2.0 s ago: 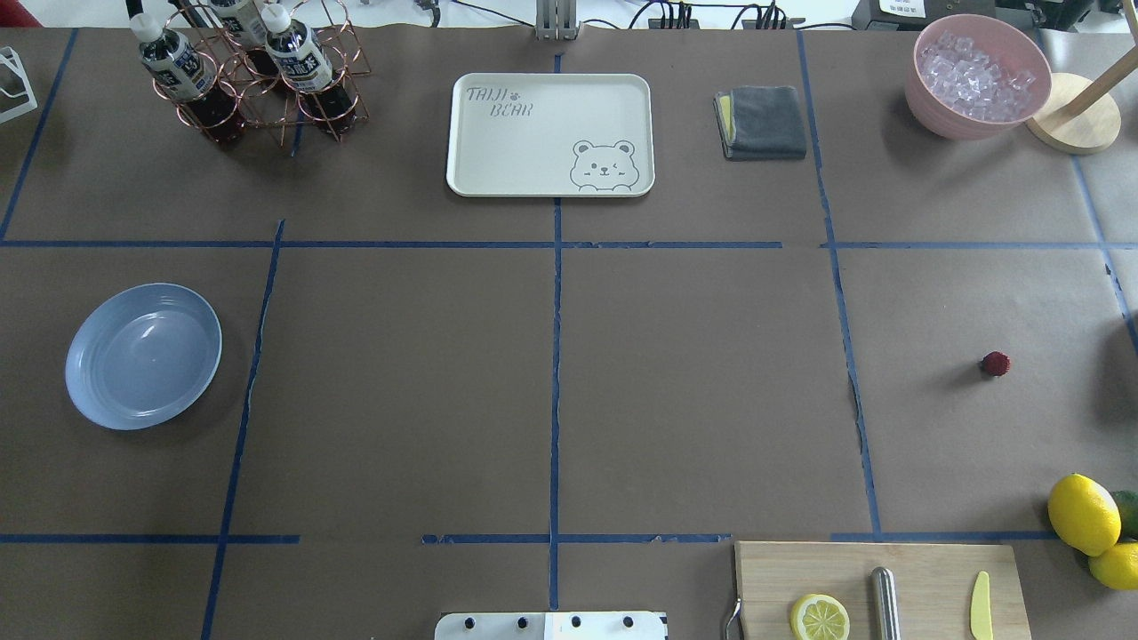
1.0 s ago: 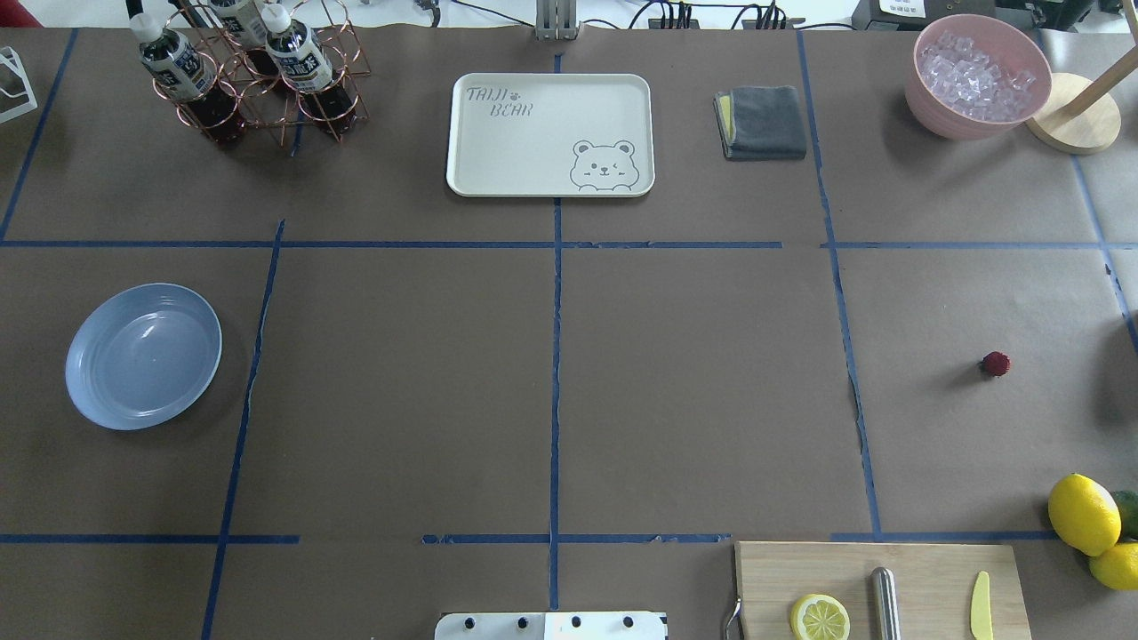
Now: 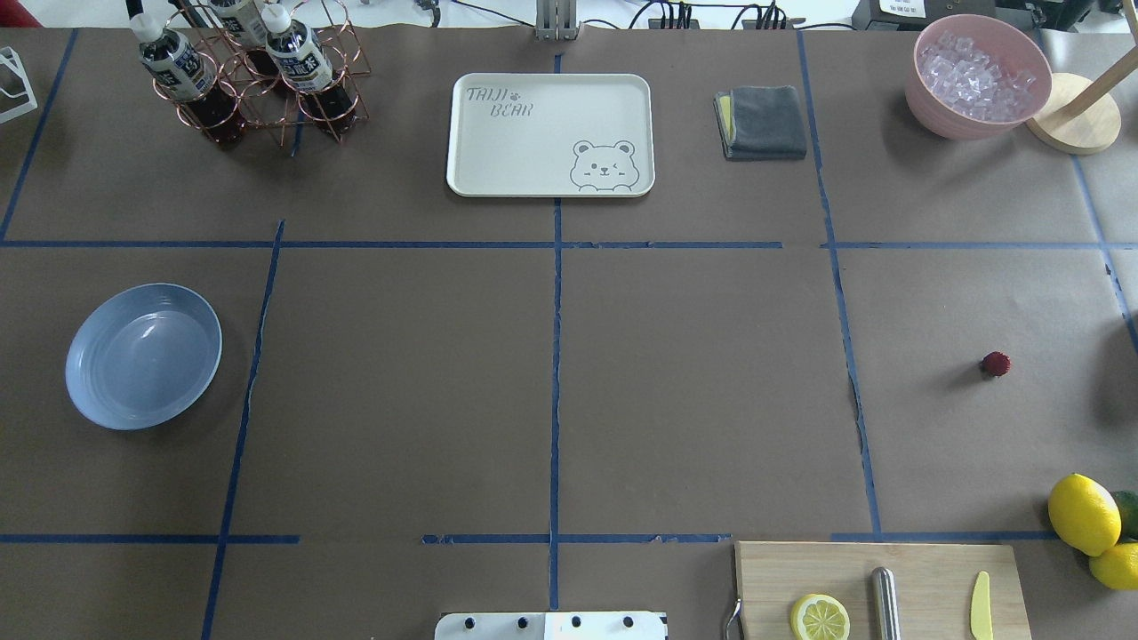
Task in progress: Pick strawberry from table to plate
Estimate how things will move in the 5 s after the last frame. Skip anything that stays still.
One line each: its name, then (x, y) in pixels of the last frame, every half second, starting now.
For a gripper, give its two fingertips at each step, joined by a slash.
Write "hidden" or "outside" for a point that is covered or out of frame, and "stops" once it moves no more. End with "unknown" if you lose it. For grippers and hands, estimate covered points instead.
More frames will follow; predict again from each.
blue plate: (144, 356) (144, 356) (144, 356) (184, 343) (224, 331) (383, 305) (510, 329) (553, 358) (558, 370) stops
robot's left gripper: outside outside/(23, 291) (58, 336)/(91, 337) (95, 356)/(102, 356) (138, 337)/(141, 337) (308, 301)/(311, 300) (454, 332)/(457, 331) (488, 364)/(491, 364) (478, 367)/(501, 364) (329, 270)/(388, 278) outside/(63, 150)
robot's right gripper: outside outside outside outside outside outside outside outside outside outside (1096, 233)/outside

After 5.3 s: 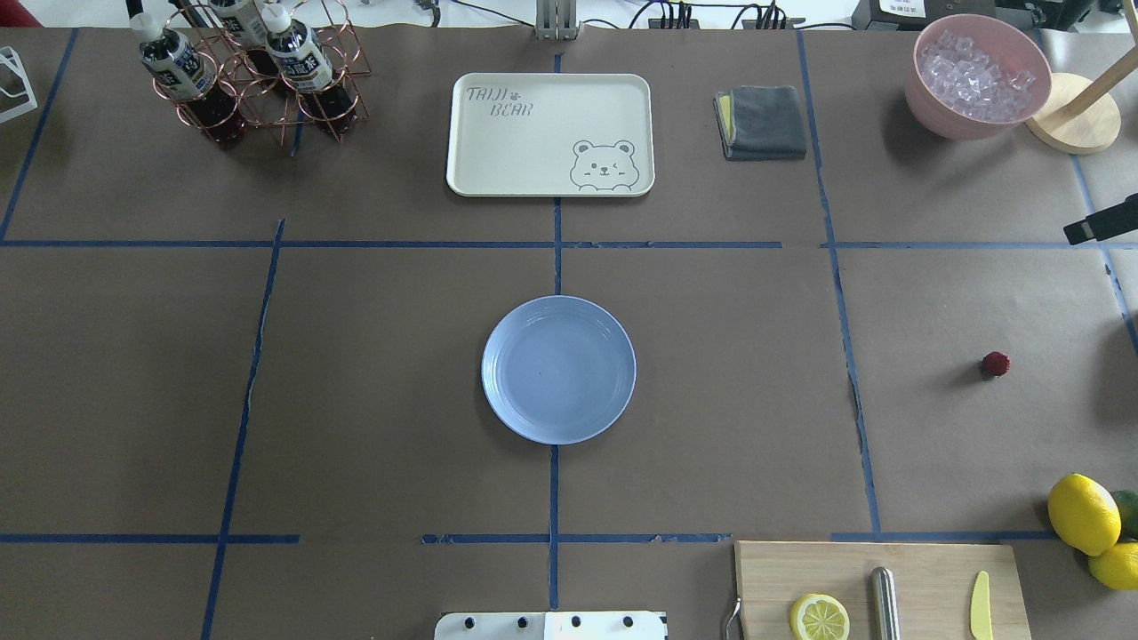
red strawberry: (996, 364) (996, 364) (996, 364) (996, 364) (996, 364) hidden (996, 364) (930, 337) (747, 304) hidden hidden
robot's right gripper: (1058, 239)/(1113, 218) (1015, 259)/(1074, 238) (1010, 310)/(1067, 288) (982, 342)/(1033, 320) (962, 356)/(1009, 333) (955, 371)/(998, 349) (968, 376)/(987, 366) (921, 351)/(940, 343) (728, 315)/(750, 310) (569, 339)/(593, 336) (538, 361)/(562, 359)

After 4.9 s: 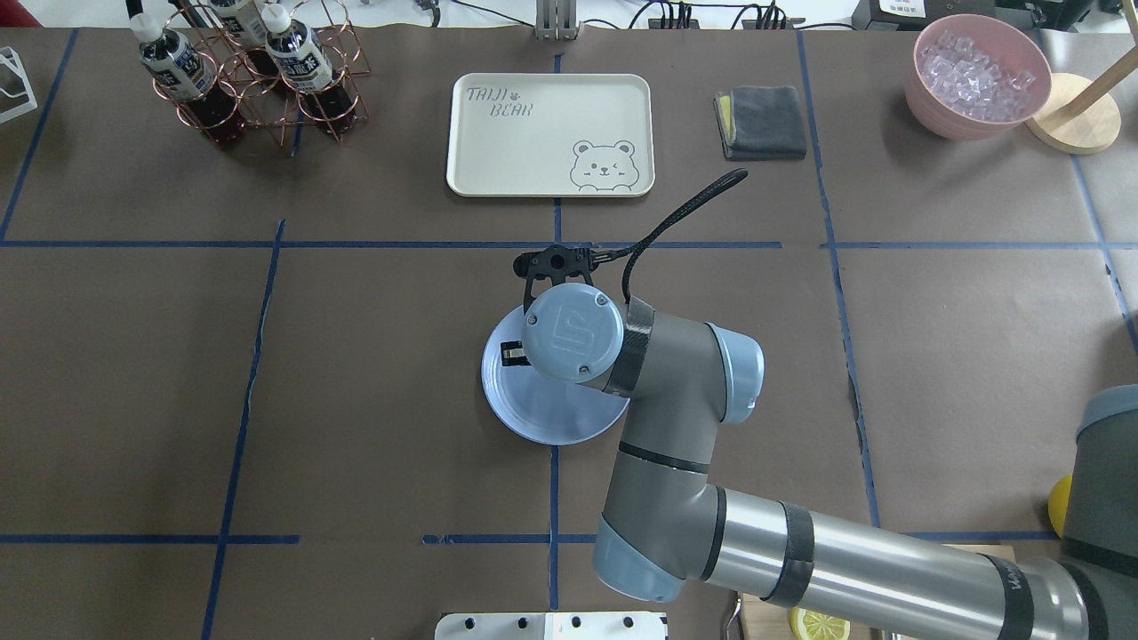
robot's right gripper: (538, 359)/(562, 356) (539, 369)/(562, 367) (525, 375)/(570, 370) (545, 309)/(614, 301) (742, 221)/(804, 201) (1000, 188)/(1055, 158) outside outside outside outside outside

